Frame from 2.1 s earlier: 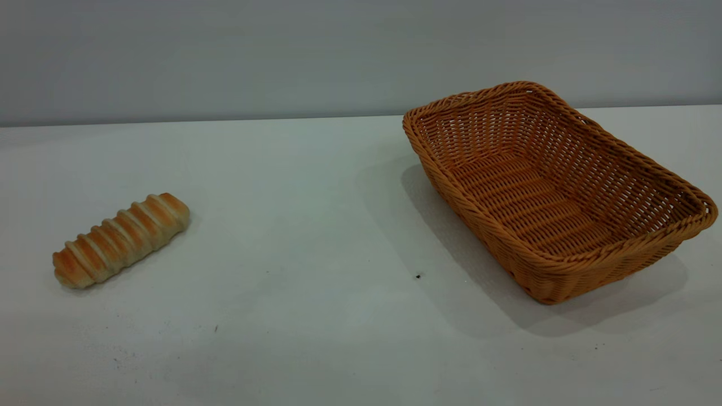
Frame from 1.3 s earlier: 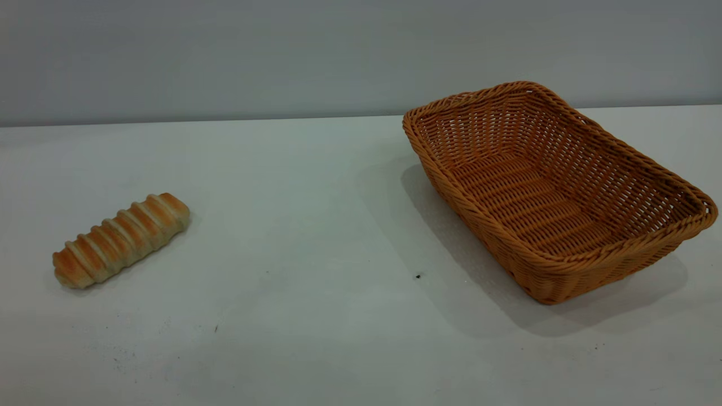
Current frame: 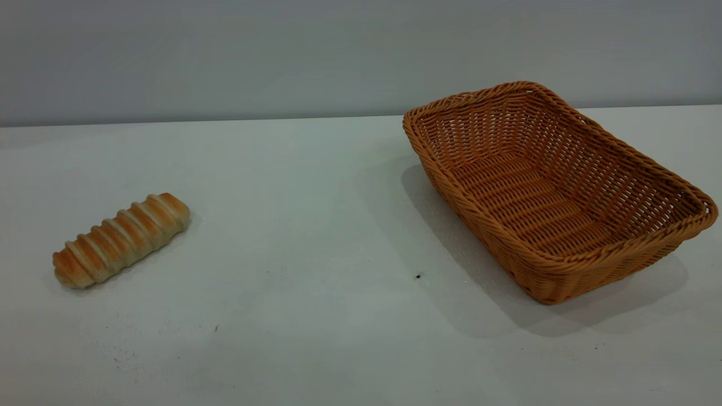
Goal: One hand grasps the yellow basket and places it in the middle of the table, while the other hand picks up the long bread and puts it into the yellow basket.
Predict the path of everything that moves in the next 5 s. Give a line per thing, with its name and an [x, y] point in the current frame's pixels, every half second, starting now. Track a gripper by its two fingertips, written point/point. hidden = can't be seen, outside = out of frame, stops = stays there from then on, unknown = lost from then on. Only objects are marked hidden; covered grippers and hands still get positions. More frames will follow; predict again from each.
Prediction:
woven wicker basket: [555, 192] [555, 192] [555, 192] [555, 192] [555, 192] [555, 191] [554, 190] [553, 188] [554, 188] [552, 191] [515, 191]
robot's right gripper: outside outside outside [697, 149]/outside [647, 170]/[708, 204] [635, 186]/[691, 222] [629, 202]/[684, 237] [628, 210]/[682, 242] [631, 230]/[680, 255] [625, 230]/[678, 258] [630, 230]/[645, 240]

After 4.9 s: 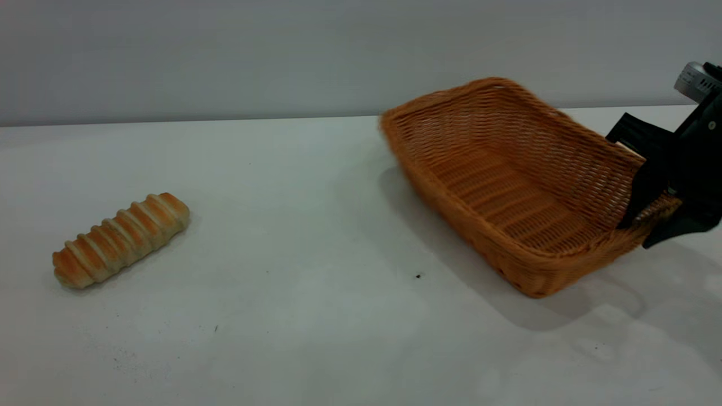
woven wicker basket: [528, 186] [474, 205] [418, 216] [362, 228] [319, 237] stops
robot's left gripper: outside outside outside outside outside outside [13, 109]/[53, 116] outside/[22, 169] outside/[10, 226] [29, 203]/[55, 218] [72, 223]/[98, 241]
robot's right gripper: [628, 230]/[651, 245] [618, 214]/[629, 220] [564, 152]/[574, 156] [486, 178]/[495, 182] [456, 186]/[483, 197] [468, 156]/[520, 166] [579, 74]/[625, 69] [605, 83]/[652, 78] [601, 95]/[647, 89] [579, 108]/[623, 97] [580, 110]/[624, 99]

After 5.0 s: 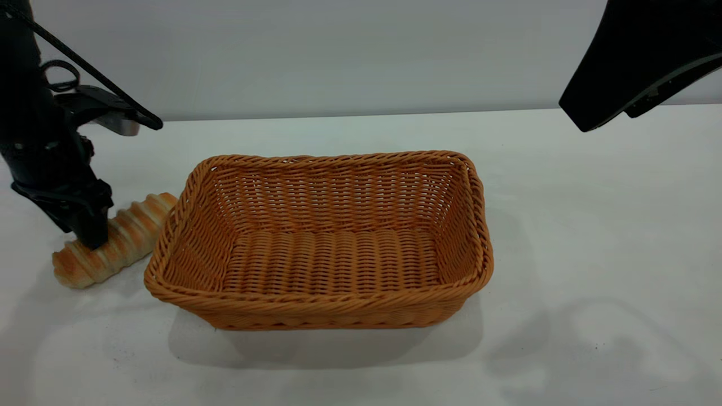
long striped bread: [121, 240] [121, 241] [120, 221] [132, 132] [246, 100] [316, 142] [331, 191] [336, 236] stops
robot's left gripper: [69, 224]/[95, 241] [86, 239]/[111, 256] [101, 244]/[105, 246] [85, 124]/[90, 126] [221, 87]/[225, 89] [292, 146]/[296, 149] [304, 198]/[309, 201] [290, 175]/[325, 202] [181, 52]/[224, 73] outside outside
robot's right gripper: [580, 110]/[624, 99] [578, 107]/[622, 97] [571, 104]/[615, 95] [570, 103]/[614, 94] [561, 99]/[603, 91] [559, 99]/[601, 90] [559, 99]/[601, 90] [558, 96]/[600, 87] [603, 47]/[646, 38] outside outside

